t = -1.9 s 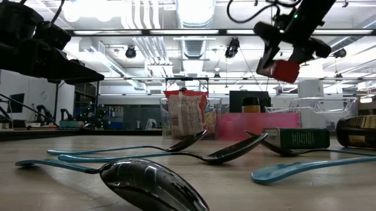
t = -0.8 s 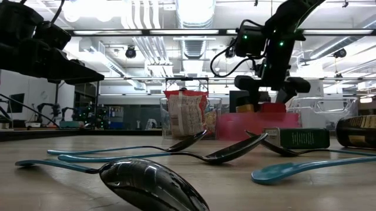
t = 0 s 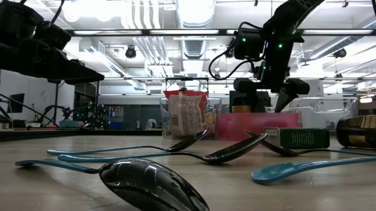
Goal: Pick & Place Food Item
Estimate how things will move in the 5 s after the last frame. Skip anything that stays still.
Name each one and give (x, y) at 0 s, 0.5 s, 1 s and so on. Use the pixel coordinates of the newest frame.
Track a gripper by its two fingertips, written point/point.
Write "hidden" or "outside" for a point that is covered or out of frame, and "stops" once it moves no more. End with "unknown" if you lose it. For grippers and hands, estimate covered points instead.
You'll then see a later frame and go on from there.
robot's right gripper: (253, 115)/(275, 115) (253, 112)/(276, 112) (250, 85)/(270, 88) (259, 57)/(264, 65) (276, 83)/(262, 83) (286, 109)/(267, 105) (292, 131)/(274, 124) (299, 149)/(281, 142) (295, 148)/(281, 142) stops

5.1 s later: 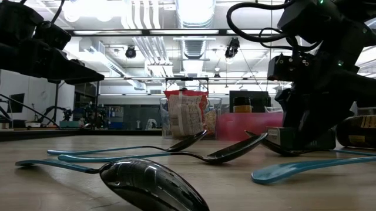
green spice tin: (301, 139) (301, 139) (278, 93) (264, 66) (258, 81) (255, 94) (252, 108) hidden hidden hidden hidden
robot's right gripper: (295, 147)/(282, 143) (294, 146)/(282, 142) (261, 87)/(262, 91) (251, 65)/(261, 71) (245, 82)/(257, 88) (237, 96)/(249, 101) (240, 109)/(254, 110) (242, 119)/(257, 118) (243, 117)/(257, 117) (241, 117)/(259, 116) (238, 103)/(256, 104)

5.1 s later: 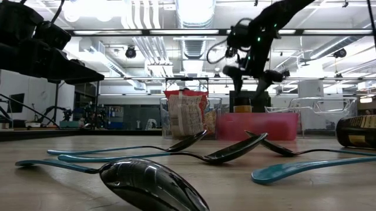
dark jar with yellow cap: (371, 132) (371, 132) (371, 132) (371, 132) (371, 132) (370, 133) (369, 133) (368, 133) (367, 133) (367, 133) (353, 119)
robot's right gripper: (237, 98)/(254, 99) (233, 74)/(250, 78) (247, 68)/(263, 76) (294, 82)/(311, 90) (352, 104)/(369, 108) (374, 122)/outside outside (375, 149)/outside (374, 148)/outside stops

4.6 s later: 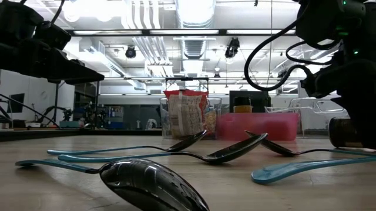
dark jar with yellow cap: (367, 133) (350, 116) (332, 99) (284, 79) (261, 87) (255, 100) (252, 110) (250, 114) hidden hidden hidden
robot's right gripper: (373, 148)/outside (368, 146)/outside (312, 106)/(322, 109) (267, 81)/(276, 85) (250, 86)/(258, 89) (242, 106)/(250, 109) (242, 115)/(250, 116) (241, 118)/(250, 119) (239, 118)/(253, 119) (237, 118)/(254, 119) (234, 107)/(251, 110)

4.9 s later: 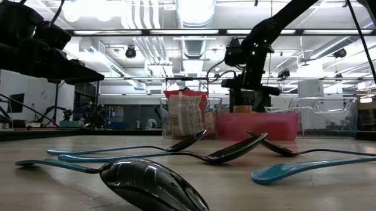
robot's right gripper: (236, 112)/(253, 114) (227, 79)/(243, 84) (231, 57)/(244, 65) (226, 43)/(237, 53) (252, 64)/(257, 76) (296, 76)/(295, 94) (321, 125)/(309, 128) (319, 144)/(306, 137) (323, 161)/(313, 152) (315, 149)/(308, 150) (310, 156)/(302, 155)

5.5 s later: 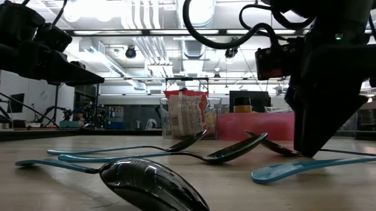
metal spoon with blue handle: (314, 149) (314, 147) (314, 147) (313, 140) (311, 112) (312, 77) (306, 65) (294, 68) (293, 84) (295, 102) (296, 120)
robot's right gripper: (301, 156)/(295, 151) (298, 155)/(296, 153) (299, 154)/(298, 153) (294, 148)/(294, 148) (282, 115)/(282, 116) (281, 74)/(282, 74) (281, 65)/(282, 65) (282, 68)/(283, 68) (289, 83)/(289, 82) (292, 107)/(293, 107) (292, 124)/(293, 123)

